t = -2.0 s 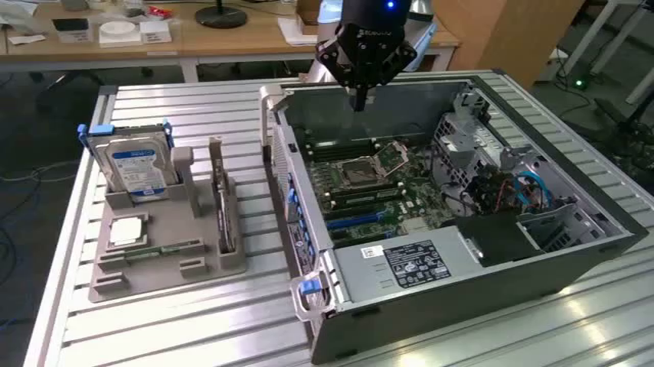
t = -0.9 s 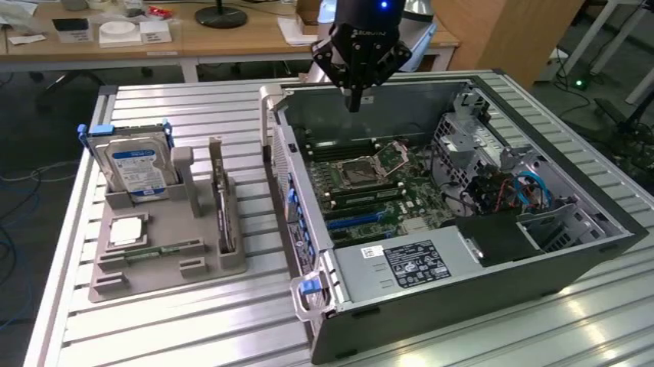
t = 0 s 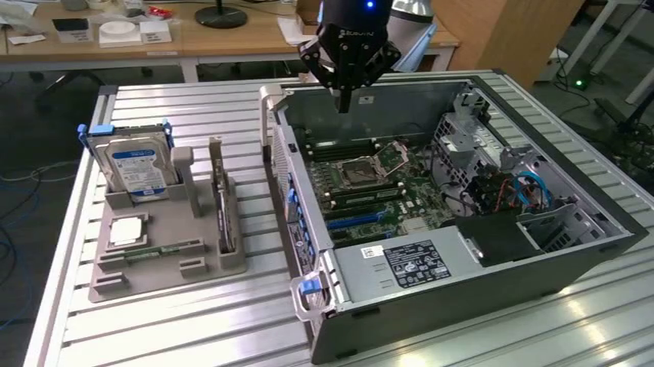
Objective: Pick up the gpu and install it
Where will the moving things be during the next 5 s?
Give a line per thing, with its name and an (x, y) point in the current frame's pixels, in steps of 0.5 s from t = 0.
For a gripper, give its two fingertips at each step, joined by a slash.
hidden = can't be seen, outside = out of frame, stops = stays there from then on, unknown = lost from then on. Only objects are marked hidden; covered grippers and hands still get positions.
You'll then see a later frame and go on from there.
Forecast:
gripper: (340, 110)/(340, 110) (335, 110)/(334, 110) (330, 111)/(329, 111) (326, 111)/(325, 111) (322, 112)/(321, 112) (317, 113)/(317, 113) (312, 113)/(312, 113) (307, 114)/(306, 114) (302, 115)/(301, 115) (296, 115)/(296, 115) (290, 116)/(290, 116)

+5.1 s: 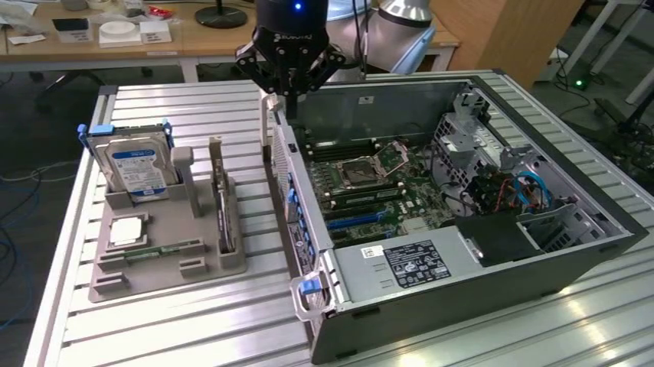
gripper: (289, 116)/(289, 116) (284, 117)/(284, 117) (279, 118)/(278, 118) (274, 118)/(274, 118) (269, 119)/(269, 119) (263, 120)/(262, 120) (257, 121)/(257, 121) (251, 122)/(250, 122) (244, 123)/(243, 123) (238, 124)/(237, 124) (232, 125)/(231, 125)

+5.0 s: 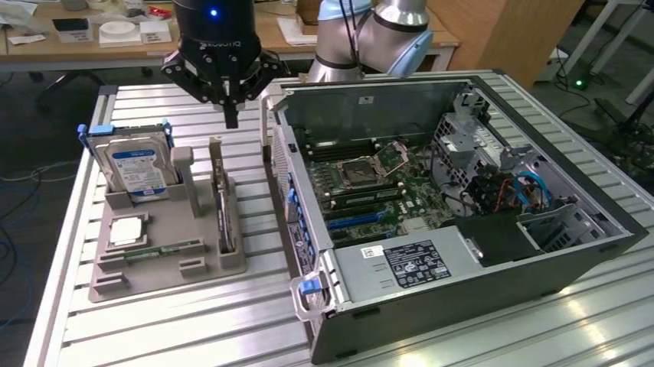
gripper: (232, 125)/(231, 125) (225, 126)/(225, 126) (219, 127)/(219, 127) (213, 128)/(212, 128) (206, 130)/(206, 130) (200, 131)/(200, 131) (199, 131)/(198, 131) (199, 131)/(198, 131) (199, 131)/(198, 131) (204, 131)/(193, 131) (214, 129)/(183, 131)

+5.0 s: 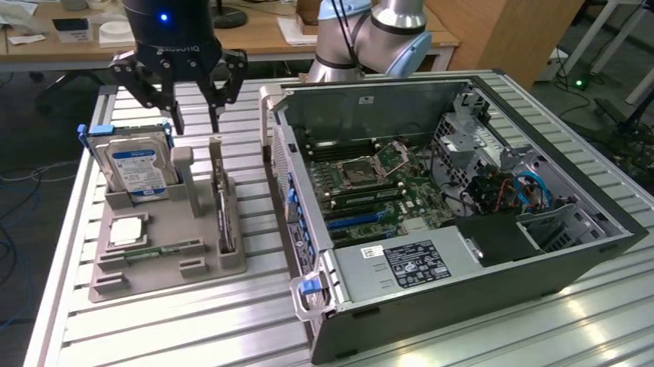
gripper: (214, 129)/(183, 131) (216, 131)/(180, 133) (215, 133)/(179, 136) (216, 137)/(180, 141) (216, 139)/(180, 142) (216, 139)/(180, 143) (216, 140)/(180, 144) (216, 141)/(181, 145) (216, 143)/(181, 147) stops

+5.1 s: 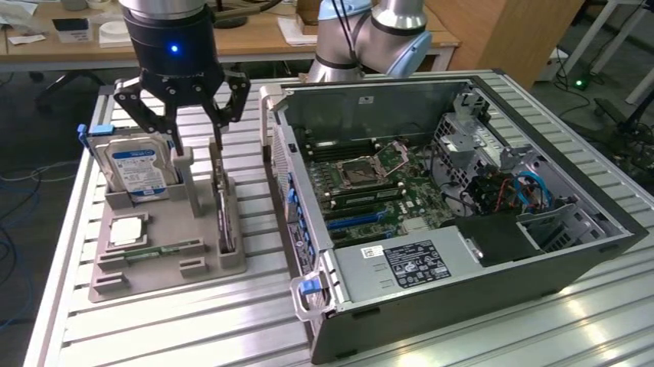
gripper: (217, 147)/(182, 152) (217, 149)/(183, 154) (218, 151)/(183, 156) (218, 153)/(184, 158) (218, 155)/(184, 160) (219, 157)/(185, 162) (219, 159)/(185, 164) (219, 160)/(186, 166) (220, 162)/(187, 168) stops

